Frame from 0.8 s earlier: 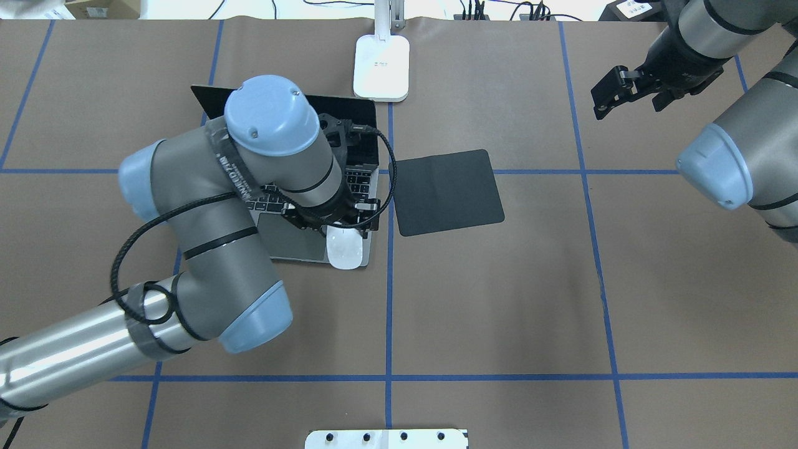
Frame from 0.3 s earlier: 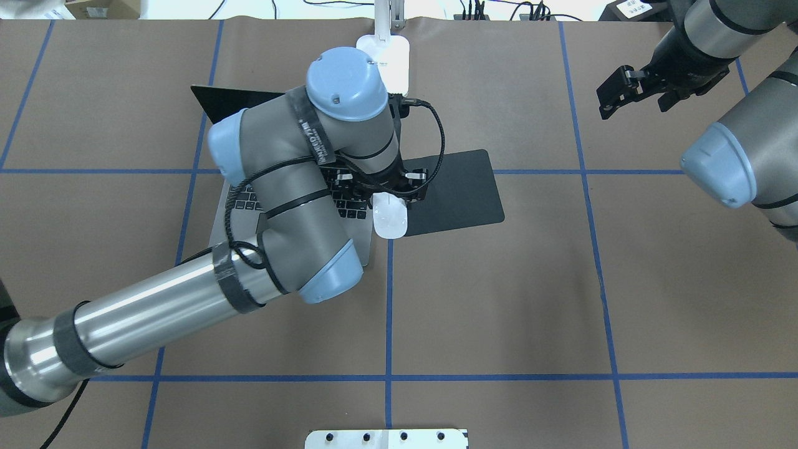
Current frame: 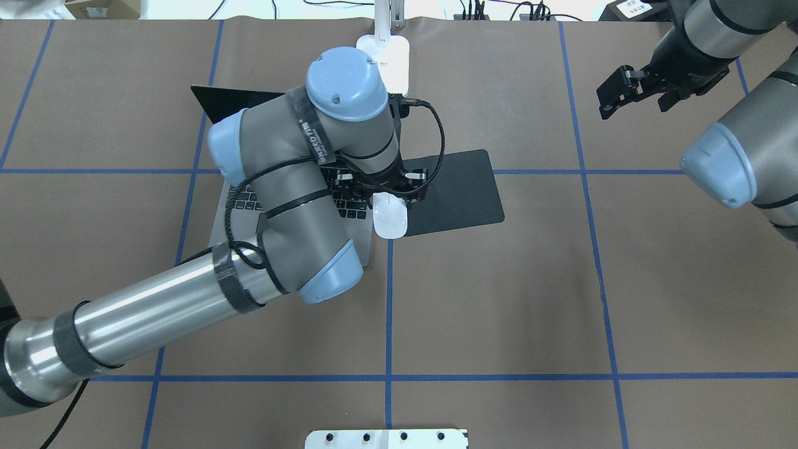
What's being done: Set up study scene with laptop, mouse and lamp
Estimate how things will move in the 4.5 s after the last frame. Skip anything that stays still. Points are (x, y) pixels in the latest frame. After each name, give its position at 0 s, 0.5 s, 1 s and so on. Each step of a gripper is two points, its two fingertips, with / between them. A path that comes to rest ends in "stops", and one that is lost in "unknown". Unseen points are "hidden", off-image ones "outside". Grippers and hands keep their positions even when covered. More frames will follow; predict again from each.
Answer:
white computer mouse: (389, 210) (415, 196) (417, 188) (417, 181) stops
robot's left gripper: (389, 197)/(421, 198) (402, 188)/(434, 188) (401, 180)/(432, 180) (401, 177)/(431, 175) (398, 173)/(433, 170) (383, 177)/(430, 175) (267, 180)/(317, 191) (102, 145)/(151, 163) outside outside
robot's right gripper: (604, 115)/(658, 108) (605, 115)/(659, 108) (605, 115)/(659, 108) (606, 116)/(660, 109) (606, 115)/(660, 109) (639, 109)/(693, 102) (740, 123)/(794, 112) outside outside outside

